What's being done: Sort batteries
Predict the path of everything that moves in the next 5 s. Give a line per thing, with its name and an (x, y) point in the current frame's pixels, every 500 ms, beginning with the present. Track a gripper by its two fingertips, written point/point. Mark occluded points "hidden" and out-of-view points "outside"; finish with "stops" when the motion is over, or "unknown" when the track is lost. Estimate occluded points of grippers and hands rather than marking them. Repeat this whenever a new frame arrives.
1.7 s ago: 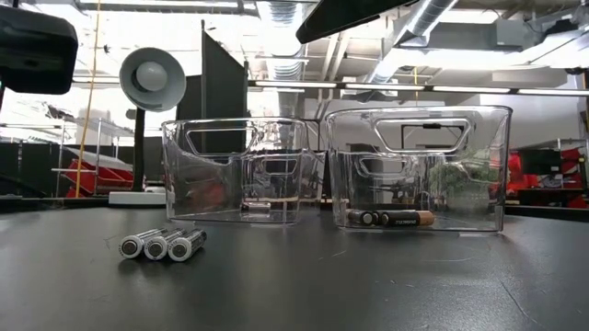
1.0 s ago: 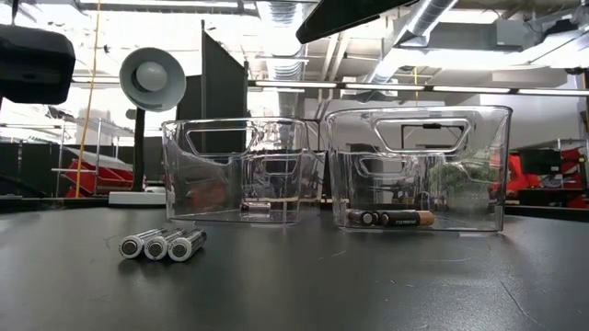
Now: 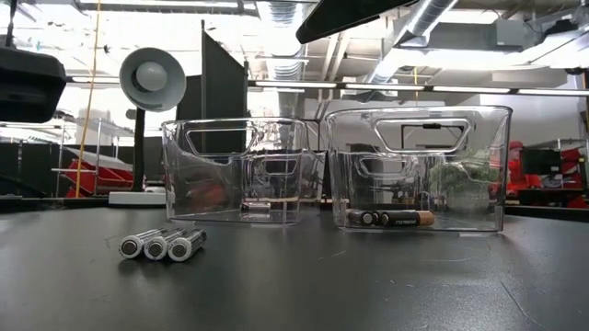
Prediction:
silver battery: hidden hidden hidden hidden (231, 72) (247, 163) (252, 188) (252, 200) (252, 205) stops
left gripper: outside outside outside outside (227, 77)/(234, 72) (246, 168)/(251, 165) (250, 191)/(256, 188) (257, 161)/(262, 158) outside outside outside

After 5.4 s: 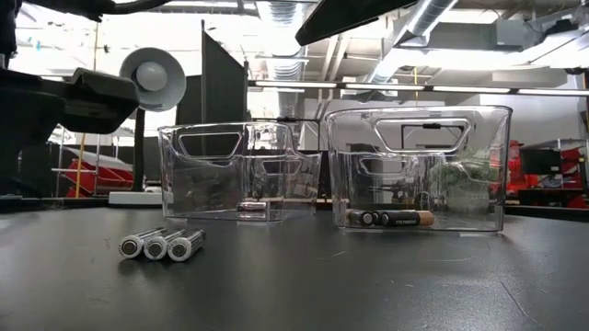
silver battery: hidden hidden hidden (237, 64) (248, 107) (251, 158) (255, 179) (255, 192) (247, 203) (244, 207) (243, 207)
left gripper: outside outside outside (226, 72)/(234, 65) (240, 114)/(246, 109) (244, 164)/(249, 160) (248, 184)/(254, 180) (248, 194)/(256, 190) (248, 132)/(255, 128) (238, 110)/(244, 107) (220, 126)/(226, 123)
right gripper: (301, 45)/(296, 38) (301, 45)/(296, 38) (301, 45)/(296, 38) (301, 45)/(296, 38) (301, 45)/(296, 38) (300, 44)/(295, 37) (300, 43)/(295, 36) (300, 43)/(295, 36) (302, 43)/(297, 36) (310, 40)/(305, 32) (321, 34)/(316, 27)

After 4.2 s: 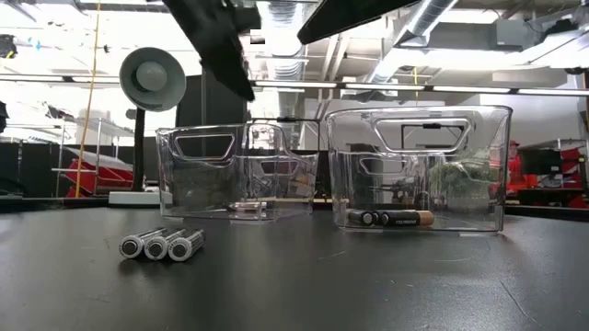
clear plastic bin: (235, 173) (234, 173) (234, 173) (234, 173) (222, 171) (208, 169) stops
silver battery: (251, 207) (251, 207) (251, 206) (250, 206) (240, 206) (224, 206) stops
silver battery: (251, 205) (251, 205) (251, 205) (250, 205) (240, 205) (224, 205) stops
silver battery: (244, 207) (244, 207) (243, 207) (243, 207) (237, 207) (221, 207) stops
left gripper: (248, 101)/(254, 97) (230, 116)/(237, 113) (212, 132)/(219, 129) (194, 147)/(202, 145) (217, 134)/(225, 131) (241, 155)/(248, 152) (276, 124)/(283, 120) (266, 74)/(271, 69) outside outside outside
right gripper: (303, 43)/(298, 36) (314, 38)/(309, 30) (325, 32)/(320, 24) (337, 27)/(331, 18) (331, 32)/(326, 24) (332, 31)/(327, 23) (332, 31)/(327, 23) (398, 59)/(397, 51) (495, 102)/(500, 95) outside outside

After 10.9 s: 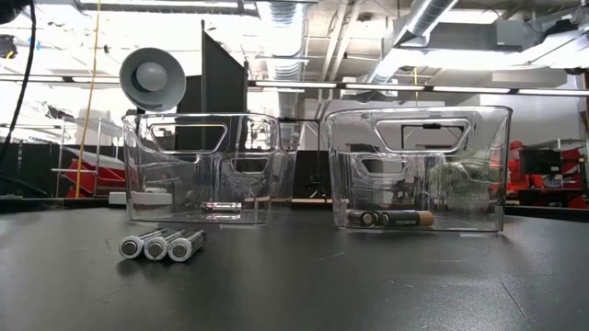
black and copper battery: hidden hidden (552, 73) (477, 78) (402, 83) (370, 105) (371, 165) (361, 181) (362, 199) stops
black and copper battery: (407, 218) (407, 218) (407, 218) (407, 218) (407, 218) (407, 218) (407, 218) (407, 218) (406, 217) (403, 212) (394, 213)
right gripper: outside outside (555, 82)/(564, 78) (479, 85)/(487, 82) (404, 89)/(410, 86) (369, 109)/(374, 107) (371, 170)/(376, 168) (359, 185)/(365, 184) (360, 202)/(365, 201) stops

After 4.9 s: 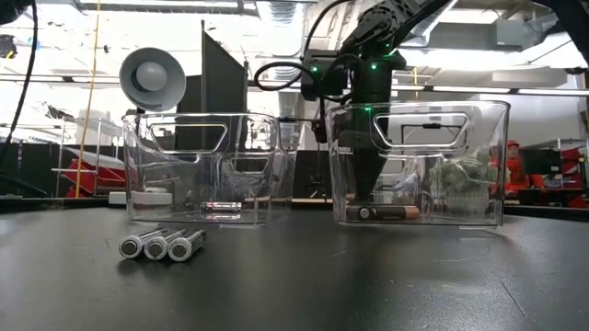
right gripper: (359, 202)/(364, 201) (358, 201)/(364, 203) (354, 189)/(360, 191) outside outside outside outside outside outside outside outside

